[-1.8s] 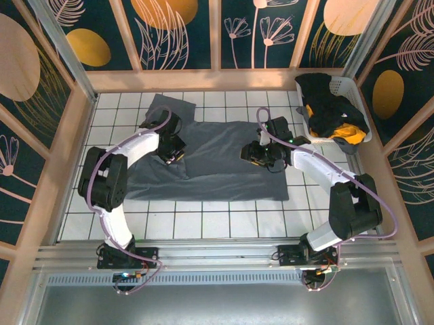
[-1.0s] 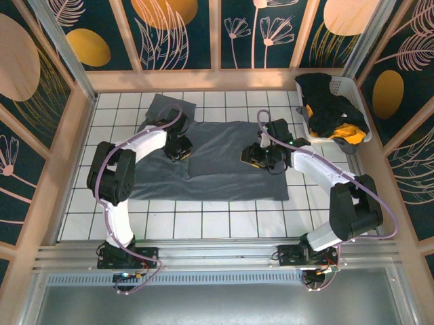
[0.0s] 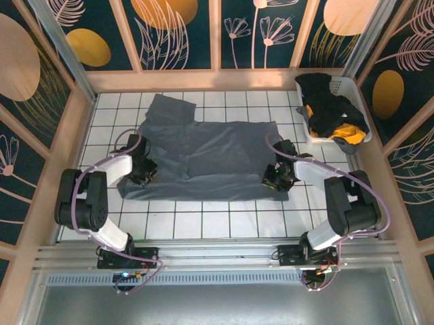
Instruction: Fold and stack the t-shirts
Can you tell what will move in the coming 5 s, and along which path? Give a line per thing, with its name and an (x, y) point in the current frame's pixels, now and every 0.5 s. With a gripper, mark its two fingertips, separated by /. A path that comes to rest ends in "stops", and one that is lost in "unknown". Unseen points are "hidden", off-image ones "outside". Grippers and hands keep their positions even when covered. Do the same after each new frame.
dark grey t-shirt: (201, 156) (196, 169) (195, 171) stops
left gripper: (153, 176)/(150, 179) (145, 188)/(142, 191) (149, 129)/(145, 133) (156, 107)/(151, 115) (160, 105)/(155, 115) (165, 108)/(159, 119) (165, 111)/(162, 116) (164, 109)/(162, 112) (163, 106)/(160, 109) (158, 103)/(155, 107) (147, 122)/(144, 125)
right gripper: (265, 183)/(273, 188) (261, 198)/(270, 201) (258, 153)/(269, 159) (252, 129)/(264, 137) (253, 130)/(264, 137) (253, 130)/(264, 138) (262, 131)/(272, 139) (265, 133)/(272, 139) (267, 134)/(271, 138) (267, 133)/(271, 136) (269, 139)/(273, 142)

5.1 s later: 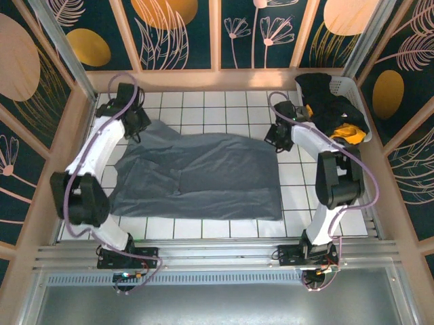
dark grey t-shirt: (195, 175) (195, 188) (195, 190) (195, 191) (196, 190) (198, 179) (201, 158) stops
left gripper: (144, 127)/(142, 130) (128, 173)/(125, 177) (128, 186)/(125, 189) (130, 181)/(127, 187) (140, 174)/(136, 179) (154, 160)/(151, 163) (157, 141)/(153, 144) (160, 146)/(153, 152) (161, 151)/(153, 156) (160, 156)/(157, 158) (173, 165)/(169, 169)
right gripper: (269, 141)/(273, 144) (274, 170)/(278, 173) (274, 177)/(278, 180) (272, 176)/(279, 181) (268, 172)/(275, 177) (262, 157)/(267, 160) (256, 131)/(263, 136) (240, 136)/(253, 142) (240, 137)/(252, 143) (240, 138)/(253, 143) (242, 140)/(254, 146)

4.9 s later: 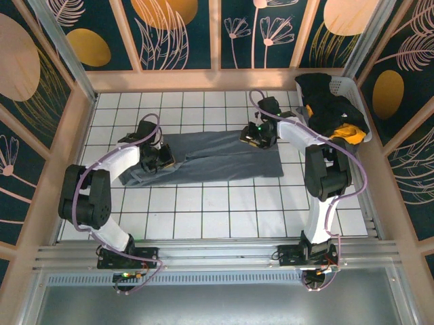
dark grey t-shirt: (201, 158) (199, 160) (199, 160) (199, 160) (199, 160) (200, 160) (201, 158) (201, 158) (201, 158) (212, 153) (222, 156)
left gripper: (171, 163)/(168, 166) (184, 175)/(174, 183) (155, 166)/(146, 176) (138, 163)/(130, 173) (139, 168)/(132, 175) (137, 161)/(134, 165) (136, 147)/(133, 151) (140, 149)/(136, 153) (157, 174)/(151, 182) (165, 140)/(161, 146) (190, 112)/(186, 118)
right gripper: (242, 139)/(254, 145) (243, 144)/(255, 150) (230, 146)/(244, 152) (222, 147)/(236, 153) (222, 146)/(236, 152) (222, 145)/(236, 152) (224, 145)/(238, 151) (236, 145)/(247, 151) (260, 139)/(268, 144) (259, 164)/(266, 167) (243, 194)/(252, 197)

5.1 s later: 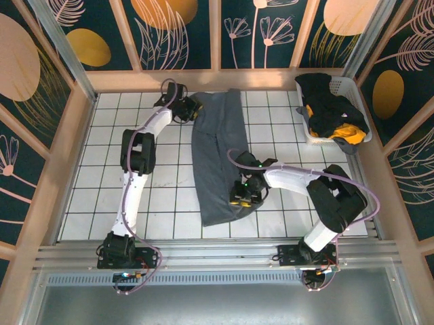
dark grey t-shirt: (223, 159) (224, 159) (224, 159) (224, 160) (223, 161) (222, 162) (222, 156) (222, 142) (222, 136) stops
left gripper: (200, 108)/(196, 114) (189, 104)/(182, 112) (193, 193)/(175, 198) (195, 205)/(178, 209) (197, 216)/(181, 220) (195, 221)/(184, 223) (197, 203)/(192, 205) (198, 160)/(194, 163) (197, 137)/(188, 143) (198, 144)/(183, 155) (198, 167)/(187, 177)
right gripper: (235, 202)/(245, 204) (244, 190)/(257, 194) (252, 214)/(267, 217) (250, 217)/(262, 219) (248, 221)/(257, 222) (248, 221)/(255, 222) (245, 204)/(251, 205) (242, 163)/(247, 165) (241, 137)/(250, 142) (243, 140)/(259, 149) (247, 164)/(260, 170)

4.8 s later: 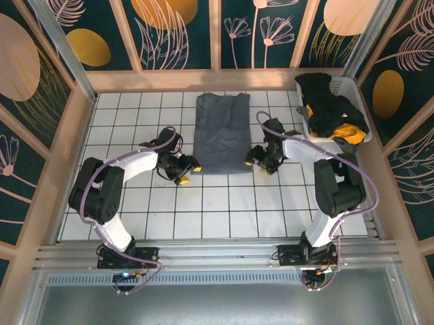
dark grey t-shirt: (222, 135) (222, 134) (220, 138) (216, 144) (215, 138) (216, 135) (216, 135) (216, 135) (213, 130) (165, 118) (128, 113)
left gripper: (198, 169)/(184, 181) (199, 165)/(192, 171) (197, 170)/(193, 173) (192, 170)/(188, 174) (191, 139)/(186, 144) (195, 107)/(185, 123) (212, 133)/(203, 152) (226, 146)/(220, 166) (227, 146)/(225, 154) (176, 130)/(175, 135) (142, 123)/(141, 128)
right gripper: (248, 163)/(264, 171) (245, 165)/(253, 169) (245, 168)/(249, 170) (243, 168)/(248, 170) (240, 139)/(245, 143) (237, 106)/(249, 117) (244, 120)/(259, 132) (255, 127)/(270, 141) (259, 130)/(273, 144) stops

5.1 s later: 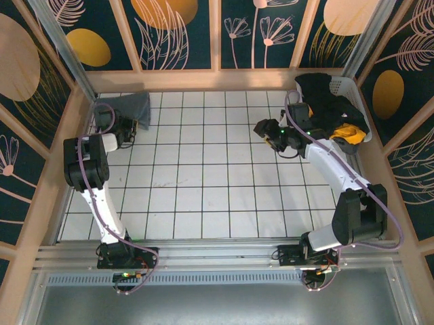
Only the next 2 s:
left gripper: (136, 123)/(136, 127) (134, 125)/(133, 132) (126, 110)/(121, 134) (123, 147)/(110, 139) (133, 146)/(105, 149)
right gripper: (256, 130)/(269, 144) (250, 113)/(263, 129) (252, 106)/(268, 123) (288, 130)/(310, 124) (293, 144)/(324, 148)

